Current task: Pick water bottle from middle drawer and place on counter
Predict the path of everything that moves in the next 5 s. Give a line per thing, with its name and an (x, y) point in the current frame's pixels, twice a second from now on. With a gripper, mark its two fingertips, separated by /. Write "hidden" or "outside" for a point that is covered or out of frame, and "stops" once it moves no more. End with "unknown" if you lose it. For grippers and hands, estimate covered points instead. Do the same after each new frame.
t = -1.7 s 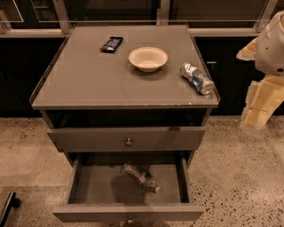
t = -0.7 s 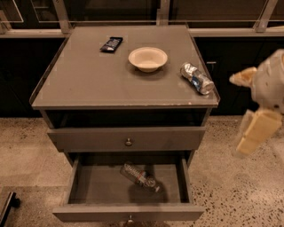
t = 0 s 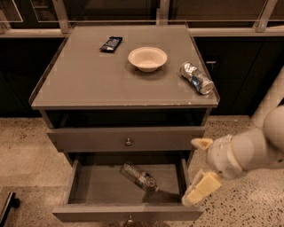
robot gripper with yellow fingers: (185, 203)/(192, 142) (180, 210)/(191, 152) (166, 225)/(182, 172) (158, 224)/(178, 178) (152, 214)/(175, 174) (147, 200)/(174, 166) (145, 196)/(173, 164) (142, 195)/(170, 163) (138, 190)/(166, 159) (137, 188)/(165, 158) (132, 187)/(161, 158)

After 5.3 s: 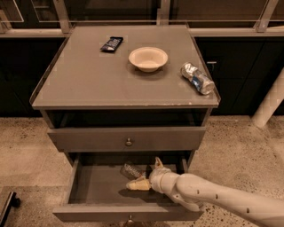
clear plastic water bottle: (139, 177) (139, 177) (139, 177) (139, 177) (139, 177) (139, 177) (138, 176) (139, 175) (142, 172) (153, 169) (160, 165)
robot gripper with yellow fingers: (127, 186)/(157, 157) (124, 188)/(154, 160) (124, 190)/(154, 162) (127, 189)/(153, 163) (130, 185)/(149, 167) (133, 181)/(146, 169) (134, 180)/(144, 170) (135, 179)/(144, 169) (137, 177)/(146, 167) (149, 175)/(158, 164) (158, 171)/(166, 160)

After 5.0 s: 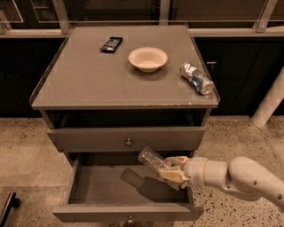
clear plastic water bottle: (160, 165) (161, 163) (156, 160) (145, 150) (122, 129) (123, 119) (130, 97) (126, 79) (124, 70) (124, 72) (126, 81)
robot gripper with yellow fingers: (158, 171)/(166, 160) (160, 168)/(166, 155) (156, 166)/(162, 151) (145, 158)/(149, 139) (122, 137)/(125, 115) (124, 126)/(126, 104) (130, 103)/(130, 83) (127, 84)/(125, 66) (124, 75)/(122, 57) (123, 77)/(121, 59) (128, 91)/(127, 53)

